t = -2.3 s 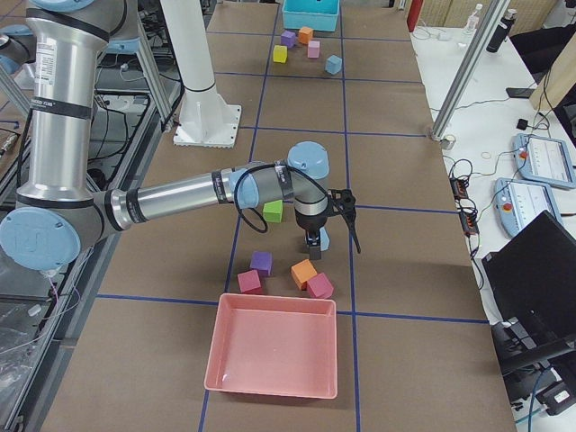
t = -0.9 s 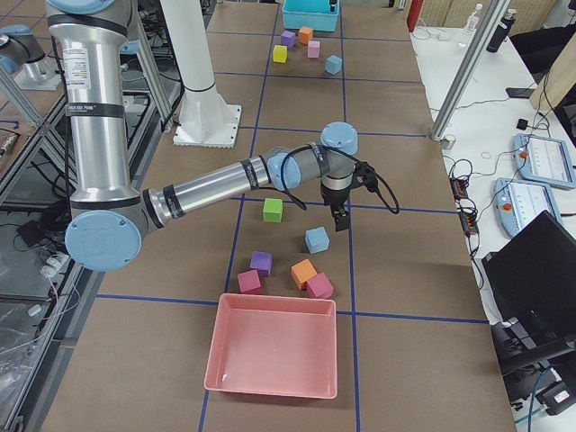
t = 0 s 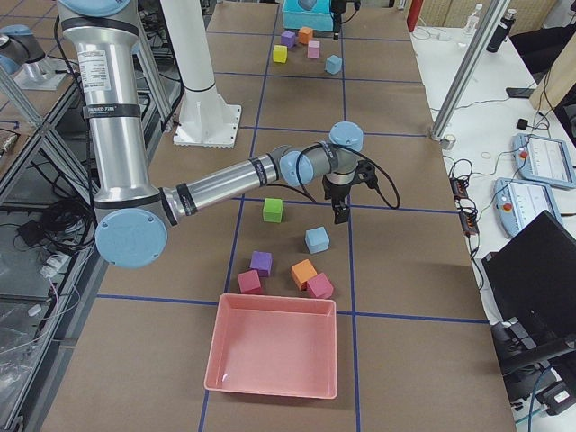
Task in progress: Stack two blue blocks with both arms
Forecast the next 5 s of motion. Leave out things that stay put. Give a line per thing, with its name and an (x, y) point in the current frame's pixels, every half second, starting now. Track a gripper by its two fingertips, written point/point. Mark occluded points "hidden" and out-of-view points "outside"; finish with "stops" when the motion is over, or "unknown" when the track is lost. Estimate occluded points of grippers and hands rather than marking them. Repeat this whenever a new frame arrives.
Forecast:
light blue block: (317, 240) (317, 240) (317, 240) (317, 240) (317, 240) (317, 240) (317, 240) (317, 240) (317, 239) (318, 237) (322, 226)
right gripper: (342, 223)/(337, 213) (342, 232)/(337, 222) (340, 238)/(335, 228) (335, 240)/(329, 231) (327, 245)/(320, 235) (325, 247)/(318, 237) (323, 249)/(316, 238) (322, 250)/(315, 238) (323, 247)/(316, 236) (324, 244)/(316, 235) (328, 232)/(321, 224)
left gripper: (336, 40)/(337, 35) (333, 48)/(336, 43) (332, 54)/(335, 49) (333, 55)/(336, 50) (333, 55)/(336, 50) (333, 56)/(336, 51) (334, 56)/(336, 52) (334, 57)/(337, 53) (333, 59)/(337, 55) stops

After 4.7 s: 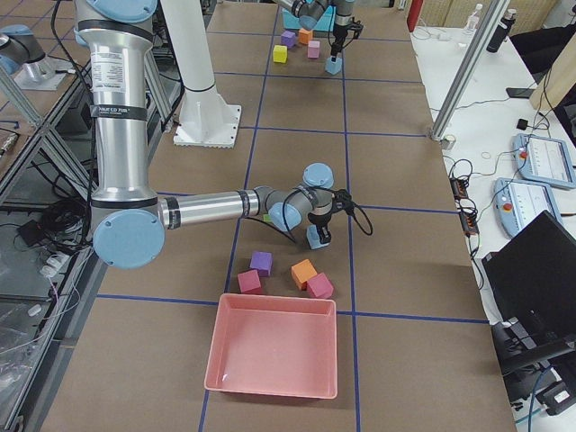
light blue block: (318, 237) (325, 217) (333, 198) (333, 175) (333, 151) (332, 140) (332, 129) (330, 122) (323, 125) (317, 127) (317, 127)
light blue block: (334, 65) (334, 65) (334, 65) (333, 66) (332, 67) (336, 66) (340, 65) (343, 64) (345, 63) (347, 63) hidden
right gripper: (324, 243)/(317, 234) (331, 223)/(324, 214) (338, 202)/(332, 195) (338, 179)/(333, 172) (336, 155)/(334, 148) (334, 144)/(333, 137) (333, 133)/(332, 127) (331, 126)/(330, 120) (324, 129)/(324, 123) (319, 132)/(319, 125) (331, 134)/(330, 127)
left gripper: (333, 62)/(337, 58) (333, 64)/(337, 59) (333, 65)/(337, 61) (332, 67)/(336, 62) (330, 68)/(335, 64) (335, 67)/(339, 63) (340, 66)/(343, 62) (344, 66)/(346, 61) (346, 65)/(348, 61) (348, 65)/(349, 61) (348, 76)/(349, 71)

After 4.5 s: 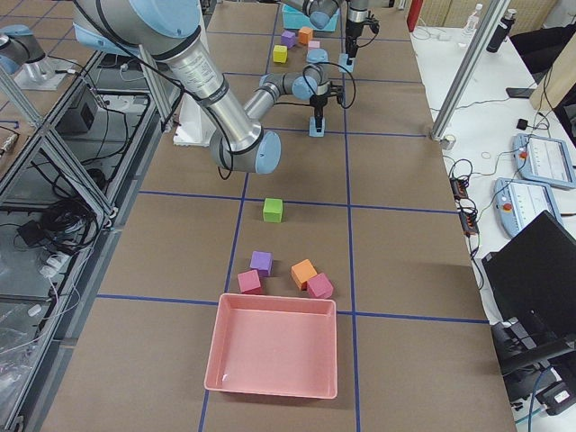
light blue block: (347, 63) hidden hidden hidden hidden (324, 110) (322, 111) (320, 113) (319, 113) hidden hidden
right gripper: (318, 131)/(318, 125) (330, 133)/(330, 127) (342, 135)/(342, 128) (353, 138)/(352, 131) (358, 142)/(357, 134) (363, 145)/(361, 138) (363, 146)/(361, 139) (363, 148)/(362, 141) (364, 149)/(362, 142) (366, 151)/(364, 143) (376, 166)/(374, 159)
left gripper: (348, 65)/(349, 60) (348, 75)/(349, 70) (347, 85)/(349, 80) (344, 95)/(345, 90) (334, 105)/(335, 99) (325, 113)/(326, 106) (323, 114)/(324, 107) (321, 115)/(322, 108) (322, 109)/(324, 103) (329, 96)/(331, 89) (337, 71)/(338, 65)

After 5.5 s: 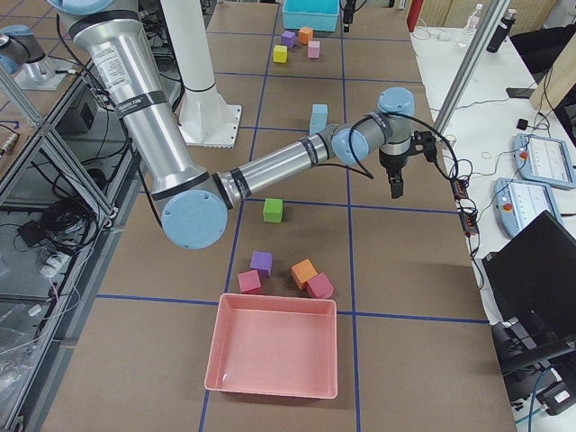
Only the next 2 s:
right gripper: (397, 198)/(394, 189) (376, 227)/(374, 216) (355, 255)/(354, 244) (339, 276)/(338, 263) (337, 277)/(336, 264)

